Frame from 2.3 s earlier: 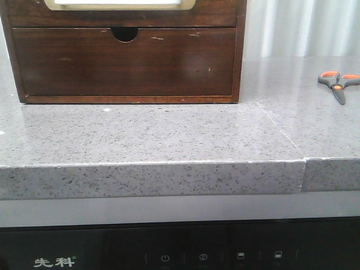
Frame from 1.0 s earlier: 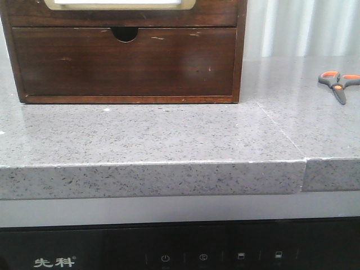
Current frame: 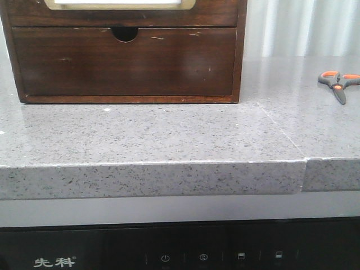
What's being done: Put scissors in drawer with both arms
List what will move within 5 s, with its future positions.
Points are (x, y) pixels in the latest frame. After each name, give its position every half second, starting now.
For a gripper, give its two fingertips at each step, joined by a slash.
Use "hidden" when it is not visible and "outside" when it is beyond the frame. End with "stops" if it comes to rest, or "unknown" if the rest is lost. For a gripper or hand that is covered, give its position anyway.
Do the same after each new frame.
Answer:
wooden drawer with white handle: (123, 12) (123, 12) (123, 12) (123, 12) (123, 12) (123, 12) (123, 12) (125, 14) (128, 18) (131, 22) (132, 22)
left gripper: outside outside outside (15, 49)/(11, 48) (44, 39)/(39, 37) (67, 26)/(61, 24) (77, 16)/(71, 13) (61, 15)/(56, 13) (42, 25)/(36, 20) (26, 40)/(21, 32) (5, 38)/(3, 30)

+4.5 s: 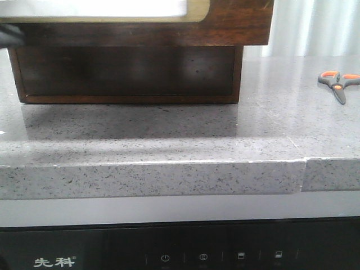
left gripper: (24, 41)/(20, 33) (4, 38)/(2, 30) outside outside outside outside outside outside outside outside outside
right gripper: outside outside outside outside outside outside outside outside (340, 79)/(359, 79) (331, 88)/(359, 88) (338, 92)/(357, 91)

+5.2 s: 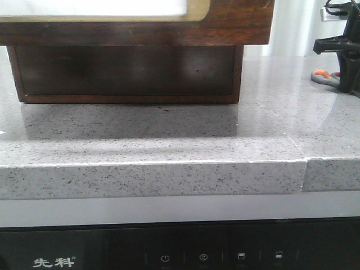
grey and orange scissors: (337, 82) (337, 73) (336, 60) hidden hidden hidden hidden hidden hidden hidden hidden
right gripper: (345, 92)/(356, 92) (344, 83)/(355, 83) (343, 69)/(354, 70) outside outside outside outside outside outside outside outside

